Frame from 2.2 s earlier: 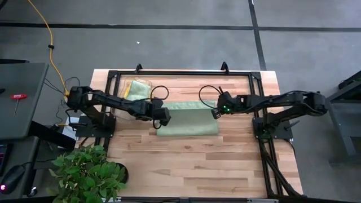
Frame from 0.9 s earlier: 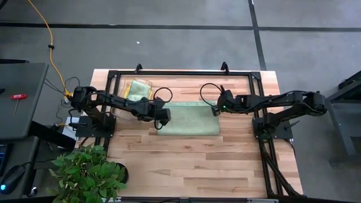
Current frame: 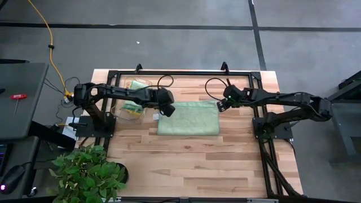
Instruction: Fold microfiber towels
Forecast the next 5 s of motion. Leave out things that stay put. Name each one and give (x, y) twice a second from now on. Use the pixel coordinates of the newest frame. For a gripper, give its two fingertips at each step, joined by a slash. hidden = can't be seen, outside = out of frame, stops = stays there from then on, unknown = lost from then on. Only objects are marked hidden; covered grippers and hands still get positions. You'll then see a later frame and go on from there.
light green microfiber towel: (188, 118) (188, 118) (188, 118) (188, 118) (188, 118) (190, 120) (195, 120) (200, 121) (205, 121) (206, 124) (207, 127)
robot's left gripper: (162, 102)/(166, 105) (176, 108)/(179, 112) (193, 116)/(195, 120) (193, 126)/(194, 129) (194, 130)/(195, 133) (194, 130)/(194, 134) (194, 130)/(194, 134) (194, 129)/(194, 133) (186, 105)/(188, 110) (181, 115)/(183, 119) (178, 127)/(180, 131)
robot's right gripper: (222, 103)/(227, 101) (216, 110)/(219, 108) (208, 113)/(211, 111) (207, 112)/(210, 110) (206, 108)/(210, 107) (208, 116)/(211, 114) (228, 125)/(232, 122) (230, 119)/(234, 116) (220, 115)/(223, 113) (219, 118)/(223, 117) (220, 113)/(224, 110)

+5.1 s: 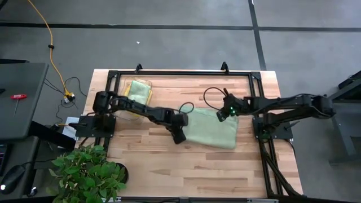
light green microfiber towel: (207, 127) (205, 130) (204, 132) (202, 135) stops
robot's left gripper: (179, 131)/(181, 135) (177, 142)/(178, 146) (173, 115)/(176, 119) (170, 119)/(175, 124) (171, 122)/(177, 126) (170, 123)/(176, 127) (170, 123)/(176, 126) (171, 123)/(178, 127) (172, 125)/(178, 129) (173, 124)/(176, 125) (175, 124)/(175, 124)
robot's right gripper: (219, 112)/(223, 109) (212, 109)/(215, 106) (211, 110)/(215, 108) (211, 111)/(215, 109) (211, 111)/(215, 108) (211, 110)/(215, 107) stops

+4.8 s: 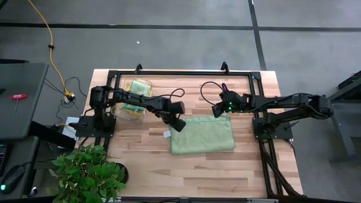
robot's left gripper: (174, 124)/(175, 125) (175, 121)/(175, 121) (174, 116)/(174, 116) (172, 117)/(172, 117) (172, 116)/(172, 117) (167, 110)/(172, 114) (162, 117)/(163, 118) (170, 118)/(170, 118) (172, 130)/(172, 130) (169, 123)/(169, 123) (176, 117)/(176, 117)
robot's right gripper: (212, 107)/(216, 105) (212, 110)/(215, 107) (218, 113)/(221, 109) stops

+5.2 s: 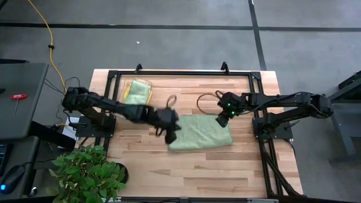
light green microfiber towel: (200, 132) (200, 132) (199, 132) (199, 132) (198, 132) (197, 132) (197, 132) (197, 133) (195, 140) stops
robot's left gripper: (181, 127)/(181, 127) (177, 144)/(177, 146) (174, 146)/(174, 154) (172, 147)/(172, 150) (170, 149)/(170, 149) (169, 149)/(169, 149) (169, 150)/(169, 150) (169, 150)/(169, 150) (164, 156)/(164, 156) (159, 156)/(159, 156) (167, 136)/(167, 136)
robot's right gripper: (216, 119)/(219, 116) (216, 132)/(217, 127) (216, 131)/(217, 126) (217, 133)/(217, 128) (218, 145)/(217, 140) (223, 147)/(222, 141) (228, 148)/(226, 142) (228, 150)/(227, 144) (225, 152)/(225, 152) (222, 163)/(222, 163) (224, 146)/(224, 146)

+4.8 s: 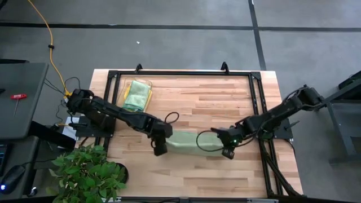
robot's left gripper: (165, 143)/(165, 143) (167, 134)/(167, 134) (166, 131)/(166, 131) (166, 130)/(166, 131) (162, 125)/(164, 130) (167, 131)/(169, 137) (162, 128)/(162, 134) (160, 133)/(160, 133) (161, 143)/(161, 143) stops
robot's right gripper: (224, 149)/(224, 149) (223, 143)/(223, 143) (224, 142)/(224, 142) (224, 141)/(224, 141) (223, 140)/(226, 136) (231, 137)/(236, 132) (226, 138)/(230, 135) (225, 136)/(229, 132) (229, 140)/(233, 136) (227, 143)/(231, 141) (223, 142)/(228, 142)

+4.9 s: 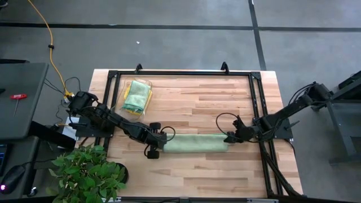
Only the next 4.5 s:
light green microfiber towel: (196, 143) (196, 143) (196, 144) (205, 140) (201, 141) (196, 142) stops
robot's left gripper: (161, 142)/(161, 142) (161, 142)/(161, 142) (163, 144)/(163, 144) (177, 144)/(177, 144) (181, 146)/(181, 146) (181, 144)/(181, 144) (182, 144)/(182, 144) (182, 144)/(182, 144) (177, 141)/(177, 141) (181, 134)/(181, 134)
robot's right gripper: (224, 141)/(228, 141) (219, 144)/(223, 144) (219, 144)/(220, 144) (227, 136)/(227, 136) (217, 139)/(217, 139) (201, 145)/(201, 145) (194, 145)/(194, 145) (189, 144)/(192, 144) (190, 142)/(193, 141) (202, 136)/(206, 132)

